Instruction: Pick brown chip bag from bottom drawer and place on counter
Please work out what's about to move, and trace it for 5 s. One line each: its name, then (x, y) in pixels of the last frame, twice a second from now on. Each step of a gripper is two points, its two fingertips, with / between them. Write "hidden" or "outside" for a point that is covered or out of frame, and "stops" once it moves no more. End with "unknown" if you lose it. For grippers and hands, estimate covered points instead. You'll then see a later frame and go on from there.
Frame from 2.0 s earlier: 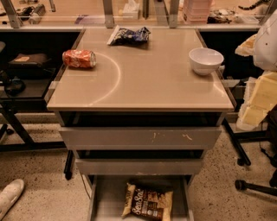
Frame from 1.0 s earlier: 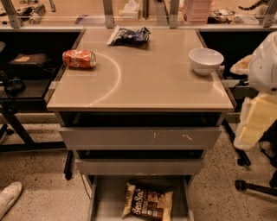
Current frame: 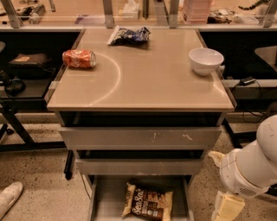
robot gripper with yellow fingers: (209, 154)/(216, 219) (206, 157)/(213, 219) (197, 168)/(200, 219) (189, 178)/(191, 219) (185, 179)/(187, 219) (180, 181)/(183, 219) (179, 183)/(180, 219) (173, 191)/(177, 219) (169, 192)/(172, 219) (165, 193)/(168, 219) (160, 191)/(163, 219)

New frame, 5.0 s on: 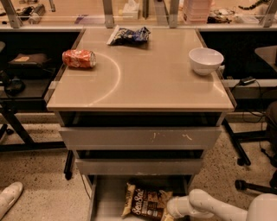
brown chip bag: (148, 203) (148, 203) (148, 203) (147, 204) (146, 205) (146, 205) (146, 205) (150, 206) (155, 207) (159, 206) (159, 204)
robot gripper with yellow fingers: (160, 191)/(163, 219) (156, 191)/(156, 219) (154, 193)/(153, 219) (152, 200)/(151, 217) (151, 202)/(151, 215) (151, 203)/(151, 214) (151, 203)/(151, 214) (156, 203)/(157, 210) (161, 204)/(163, 211) (166, 204)/(168, 213) (166, 200)/(169, 210)

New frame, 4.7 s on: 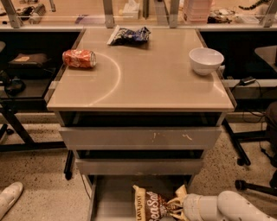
brown chip bag: (160, 206) (159, 203) (157, 199) (161, 179) (166, 167) (164, 158) (170, 132) (176, 104) (175, 93) (172, 82) (159, 68)
robot gripper with yellow fingers: (167, 204)/(169, 214) (166, 198)/(169, 209) (165, 193)/(168, 204) (170, 173)/(173, 185) (176, 163)/(180, 174) (174, 153)/(179, 165) (180, 127)/(183, 137) (188, 99)/(189, 108) (188, 87)/(188, 97) (183, 77)/(183, 87) (168, 63)/(167, 71)

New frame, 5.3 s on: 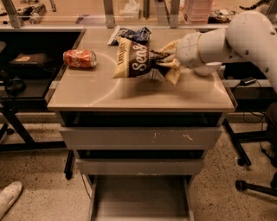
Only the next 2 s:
brown chip bag: (148, 61) (143, 62) (139, 63) stops
robot gripper with yellow fingers: (156, 56)/(155, 63) (152, 58)/(151, 64) (147, 60)/(146, 66) (149, 54)/(147, 71) (155, 37)/(149, 87)

